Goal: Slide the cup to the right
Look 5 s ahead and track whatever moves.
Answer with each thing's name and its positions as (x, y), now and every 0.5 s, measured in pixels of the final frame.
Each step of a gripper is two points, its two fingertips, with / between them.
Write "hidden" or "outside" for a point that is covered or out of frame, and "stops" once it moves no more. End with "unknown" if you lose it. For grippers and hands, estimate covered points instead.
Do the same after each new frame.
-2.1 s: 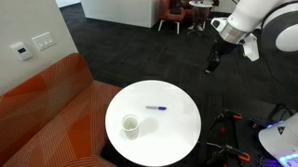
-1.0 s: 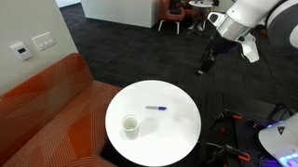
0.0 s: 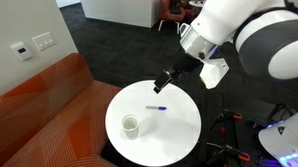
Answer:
gripper: (170, 81)/(156, 90) (167, 83)/(153, 92) (168, 89)/(153, 97) (166, 103)/(151, 110) (159, 107)/(143, 115) (152, 112)/(136, 120) (151, 115)/(135, 123) (148, 114)/(133, 122) (147, 115)/(132, 122) (145, 115)/(131, 121) (143, 116)/(131, 121)

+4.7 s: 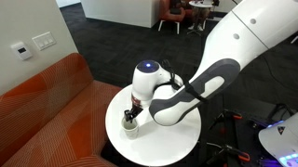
white paper cup: (131, 127) (131, 127) (131, 127) (130, 126) (131, 126) (134, 124) (139, 122) (147, 119) (153, 119) stops
gripper: (144, 115)/(131, 121) (142, 116)/(131, 121) (138, 119)/(134, 121) (137, 120)/(135, 121) (138, 120)/(136, 121) (140, 119)/(138, 120) (147, 116)/(145, 116) (154, 114)/(153, 114) (160, 114)/(158, 115) (165, 111)/(157, 112) (171, 106)/(158, 108)

